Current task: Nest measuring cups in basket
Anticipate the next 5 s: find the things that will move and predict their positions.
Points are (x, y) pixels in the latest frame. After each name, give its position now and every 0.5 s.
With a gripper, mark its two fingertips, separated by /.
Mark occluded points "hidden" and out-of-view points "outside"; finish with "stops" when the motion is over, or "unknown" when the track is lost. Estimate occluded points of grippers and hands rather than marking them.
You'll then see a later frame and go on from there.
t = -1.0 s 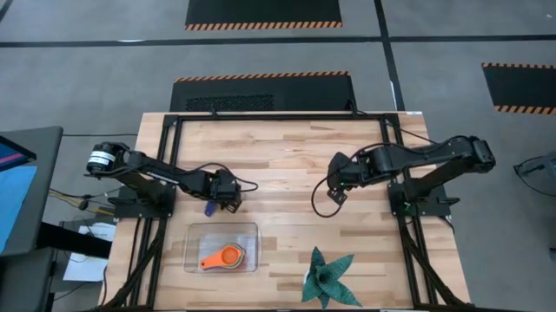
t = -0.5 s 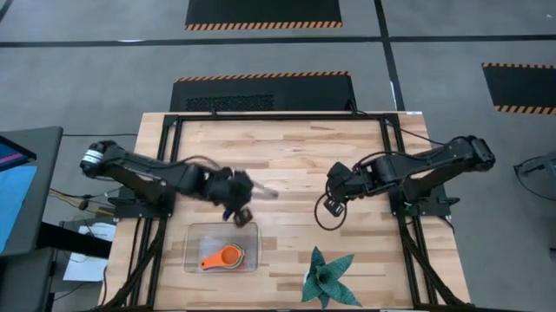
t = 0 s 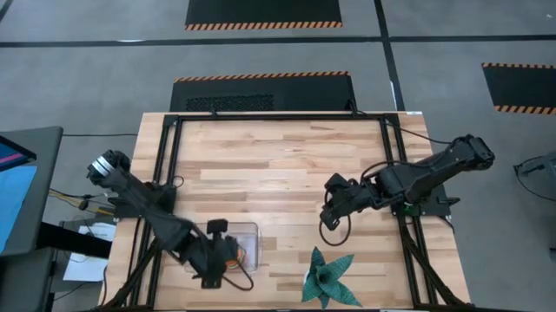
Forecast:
robot's left gripper: (231, 257)/(231, 257) (232, 263)/(232, 263) (232, 260)/(232, 265) (233, 252)/(232, 260) (221, 241)/(220, 249) (208, 191)/(206, 200) (211, 178)/(209, 184) (215, 171)/(214, 176) (218, 166)/(217, 171) (220, 168)/(221, 173) (222, 177)/(223, 182)
robot's right gripper: (323, 209)/(324, 208) (315, 215)/(315, 215) (314, 216)/(315, 215) (314, 215)/(314, 214) (311, 223)/(311, 222) (360, 205)/(359, 203) (375, 202)/(374, 200) (369, 200)/(369, 198) (361, 192)/(360, 190) (350, 184)/(350, 183) (348, 184)/(348, 183)

